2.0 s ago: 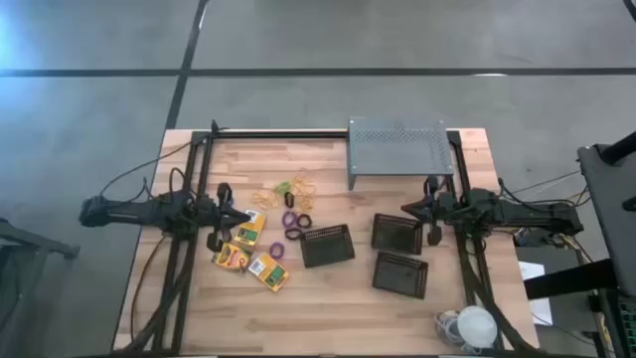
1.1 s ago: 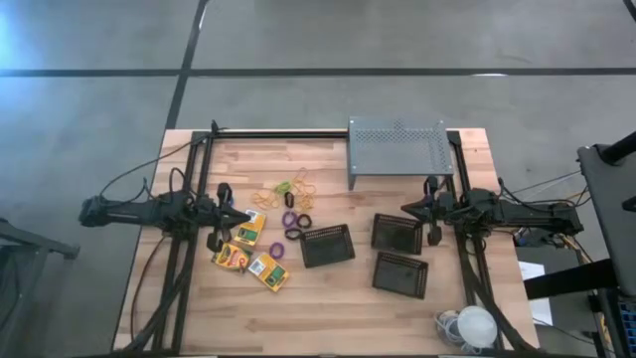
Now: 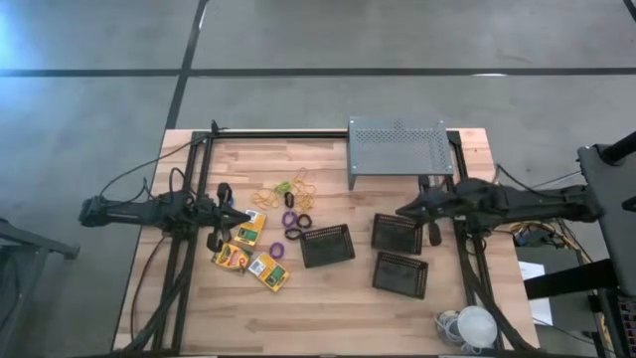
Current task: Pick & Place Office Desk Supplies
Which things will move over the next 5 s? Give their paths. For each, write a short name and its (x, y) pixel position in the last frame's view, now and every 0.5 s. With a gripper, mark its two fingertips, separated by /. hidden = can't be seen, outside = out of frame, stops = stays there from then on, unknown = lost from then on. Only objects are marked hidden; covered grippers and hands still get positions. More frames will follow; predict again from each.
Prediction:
black plastic basket: (396, 234) (396, 234) (396, 234) (386, 233) (375, 186) (392, 159) (416, 139) stops
robot's right gripper: (395, 214)/(395, 214) (395, 222)/(396, 213) (395, 224)/(396, 216) (392, 222)/(392, 222) (373, 173)/(373, 173) (429, 135)/(430, 135) (428, 136)/(428, 136) (429, 136)/(429, 136) (427, 137)/(433, 136) (429, 127)/(437, 125) (378, 149)/(382, 146)

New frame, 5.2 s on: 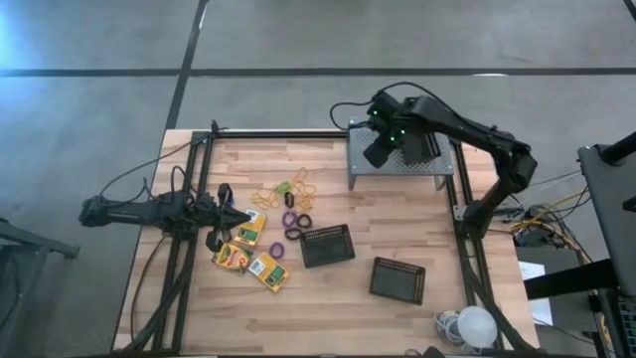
black plastic basket: (397, 280) (397, 280) (397, 280) (397, 280) (397, 280) (397, 280) (397, 280) (397, 280) (385, 272) (386, 192) (382, 151)
robot's left gripper: (251, 217)/(251, 219) (251, 217)/(251, 219) (251, 217)/(251, 219) (251, 217)/(251, 219) (251, 217)/(251, 219) (250, 215)/(250, 217) (264, 213)/(264, 214) (293, 229)/(293, 230) (315, 236)/(315, 237) (314, 230)/(315, 232) (313, 229)/(314, 230)
robot's right gripper: (379, 150)/(381, 148) (394, 140)/(396, 139) (402, 139)/(404, 138) (392, 134)/(394, 132) (371, 216)/(372, 213) (402, 261)/(402, 251) (401, 266)/(401, 258) (400, 267)/(400, 262) (391, 261)/(392, 261) (394, 181)/(394, 181) (398, 144)/(398, 144)

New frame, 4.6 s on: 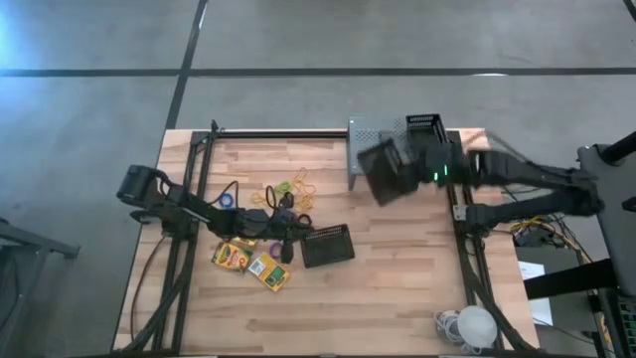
black plastic basket: (388, 172) (381, 145) (383, 143) (385, 142) (387, 142) (387, 142) (387, 142) (387, 142) (389, 142) stops
robot's right gripper: (399, 165)/(399, 165) (393, 143)/(393, 143) (397, 139)/(397, 139) (399, 138)/(403, 137) (378, 142)/(384, 138) (357, 151)/(358, 150) (365, 142)/(365, 142) (369, 138)/(369, 138) (365, 141)/(365, 141) (371, 140)/(371, 139) (357, 132)/(357, 131)

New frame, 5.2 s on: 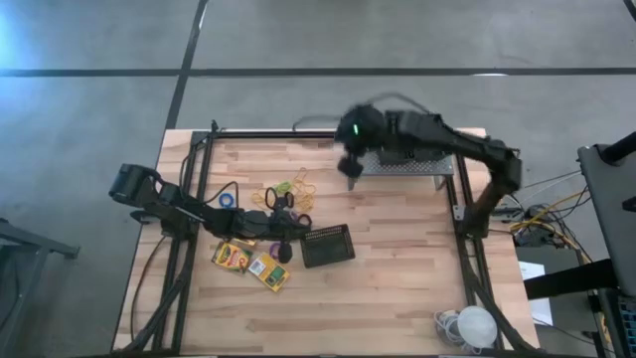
black plastic basket: (327, 246) (327, 246) (327, 246) (327, 246) (321, 242) (318, 232) (318, 221) (317, 212) (318, 213) (321, 218) (327, 224)
robot's left gripper: (310, 229)/(310, 231) (312, 229)/(313, 230) (316, 220)/(316, 225) (321, 225)/(321, 236) (314, 228)/(314, 229) (308, 214)/(309, 214) (301, 210)/(302, 211) (302, 209)/(302, 210) (303, 210)/(304, 210) (304, 207)/(308, 211) (301, 200)/(306, 211)
robot's right gripper: (343, 149)/(344, 149) (356, 229)/(356, 228) (365, 238)/(365, 237) (366, 238)/(367, 237) (367, 238)/(367, 238) (366, 239)/(366, 236) (340, 250)/(340, 237) (310, 250)/(311, 236) (310, 241)/(311, 232) (317, 245)/(317, 245) (339, 244)/(339, 244)

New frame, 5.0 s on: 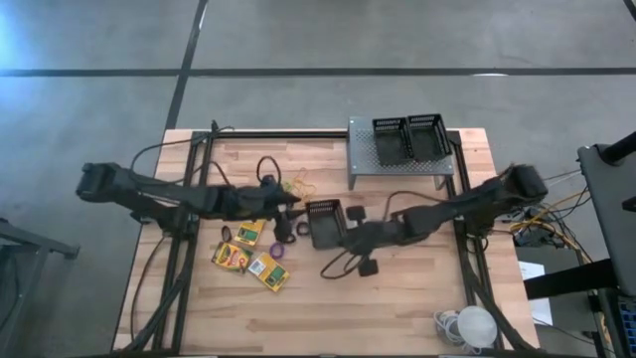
black plastic basket: (327, 224) (339, 180) (351, 157) (357, 147) (359, 145) stops
robot's left gripper: (301, 200)/(306, 211) (303, 213)/(307, 223) (309, 217)/(314, 226) (309, 216)/(314, 225) (309, 216)/(314, 225) (309, 216)/(314, 225) (309, 216)/(314, 225) (309, 216)/(314, 225) (304, 187)/(307, 192) (324, 146)/(324, 146) (340, 135)/(341, 135)
robot's right gripper: (339, 244)/(339, 244) (350, 202)/(350, 201) (360, 173)/(360, 172) (364, 167)/(364, 167) (366, 168)/(366, 167) (369, 167)/(369, 167) (371, 167)/(371, 161) (376, 161)/(377, 153) (377, 176)/(379, 168) (383, 212)/(384, 207) (387, 215)/(387, 211)

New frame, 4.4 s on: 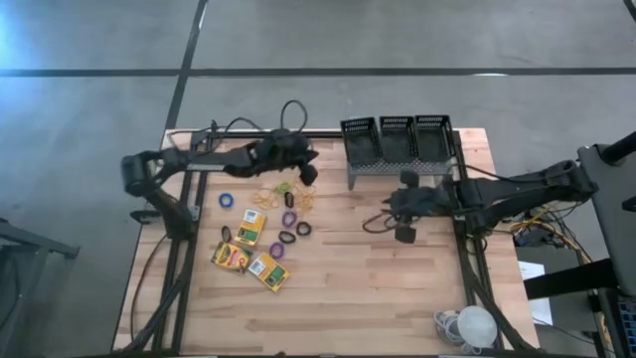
black hair tie: (303, 229) (303, 229) (303, 229) (303, 229) (303, 229) (303, 229) (303, 229) (303, 229) (306, 232) (340, 262) hidden
robot's left gripper: (319, 152)/(319, 152) (339, 135)/(339, 135) (341, 133)/(342, 133) (343, 130)/(344, 130) (337, 134)/(338, 134) (311, 176)/(311, 176) (282, 210)/(282, 210) (277, 211)/(277, 212) stops
robot's right gripper: (381, 210)/(382, 205) (387, 215)/(387, 211) (387, 215)/(387, 211) (385, 215)/(386, 211) (385, 215)/(385, 211) (376, 232)/(376, 229) (347, 242)/(347, 237) (307, 240)/(306, 230) (307, 240)/(306, 237) (346, 264)/(346, 264) (366, 219)/(365, 218)

